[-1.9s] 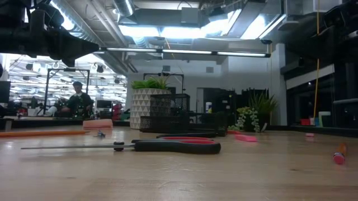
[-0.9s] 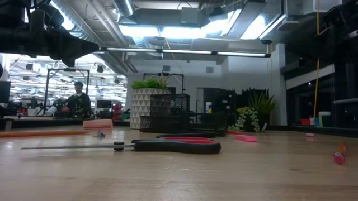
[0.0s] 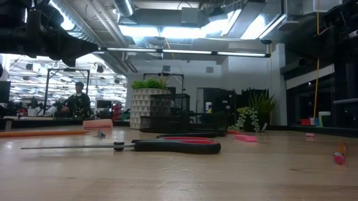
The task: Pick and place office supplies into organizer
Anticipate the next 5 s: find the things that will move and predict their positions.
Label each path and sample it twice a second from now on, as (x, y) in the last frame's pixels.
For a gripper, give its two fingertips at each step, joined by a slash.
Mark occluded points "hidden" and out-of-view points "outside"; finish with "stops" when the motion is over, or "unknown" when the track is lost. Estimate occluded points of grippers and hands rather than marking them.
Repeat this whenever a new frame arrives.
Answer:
robot's left gripper: (98, 48)/(98, 48) (96, 50)/(96, 50) (101, 54)/(101, 54) (118, 44)/(118, 44) (120, 54)/(120, 54) (120, 54)/(120, 54) (121, 53)/(121, 53) (121, 53)/(121, 53) (122, 51)/(122, 51) (123, 43)/(123, 42) (123, 42)/(123, 42)
robot's right gripper: (289, 48)/(287, 49) (289, 48)/(288, 49) (281, 50)/(281, 50) (268, 48)/(268, 48) (261, 51)/(261, 52) (262, 57)/(261, 58) (267, 74)/(266, 75) (282, 83)/(278, 82) (296, 94)/(294, 93) (294, 94)/(299, 95) (302, 98)/(315, 98)

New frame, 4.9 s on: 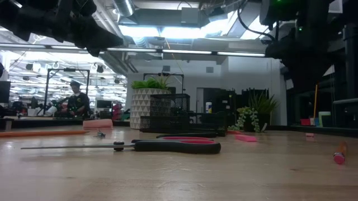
robot's left gripper: (123, 42)/(123, 42) (124, 38)/(124, 38) (124, 38)/(124, 38) (122, 44)/(122, 44) (121, 48)/(121, 48) (119, 54)/(119, 54) stops
robot's right gripper: (300, 95)/(310, 96) (295, 111)/(318, 113) (296, 118)/(320, 120) (303, 129)/(328, 132) (301, 138)/(325, 141) (301, 138)/(325, 142) (303, 138)/(327, 141) (310, 141)/(330, 143) (312, 142)/(327, 143) (310, 141)/(325, 142) (310, 141)/(324, 142)

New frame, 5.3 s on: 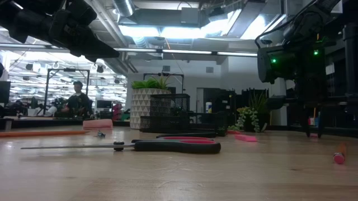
robot's right gripper: (312, 141)/(321, 142) (312, 141)/(320, 141) (309, 141)/(317, 141) (307, 137)/(314, 137) (298, 127)/(304, 127) (254, 89)/(258, 90) (211, 52)/(214, 54) (187, 66)/(190, 68) (162, 78)/(165, 78) (159, 95)/(162, 95) (164, 101)/(168, 101)

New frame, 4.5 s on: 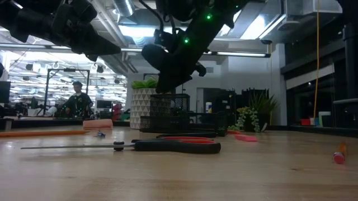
robot's left gripper: (120, 51)/(120, 51) (120, 51)/(120, 51) (120, 51)/(120, 51) (120, 51)/(120, 51) (120, 51)/(120, 51) (120, 51)/(120, 51) (120, 51)/(120, 51) (119, 54)/(119, 54) (118, 58)/(118, 57) (117, 60)/(116, 60) (115, 63)/(115, 63)
robot's right gripper: (159, 95)/(162, 95) (164, 101)/(168, 101) (166, 113)/(170, 112) (166, 114)/(170, 113) (166, 114)/(171, 114) (162, 111)/(170, 110) (155, 86)/(155, 86) (171, 77)/(171, 77) (178, 79)/(178, 79) (191, 62)/(191, 62) (215, 75)/(215, 75)

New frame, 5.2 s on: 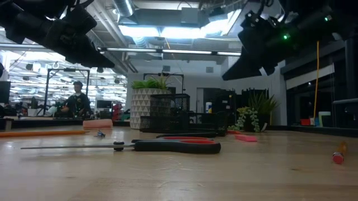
reddish pink eraser: (234, 132) (234, 132) (234, 132) (234, 132) (234, 132) (234, 132) (234, 132) (235, 132) (236, 132) (241, 132) (246, 133)
robot's right gripper: (223, 81)/(223, 81) (234, 102)/(236, 102) (238, 115)/(244, 112) (239, 120)/(244, 117) (237, 132)/(241, 129) (230, 137)/(234, 135) (233, 138)/(236, 137) (237, 141)/(239, 140) (238, 142)/(239, 141) (253, 140)/(255, 139) (254, 135)/(256, 135)

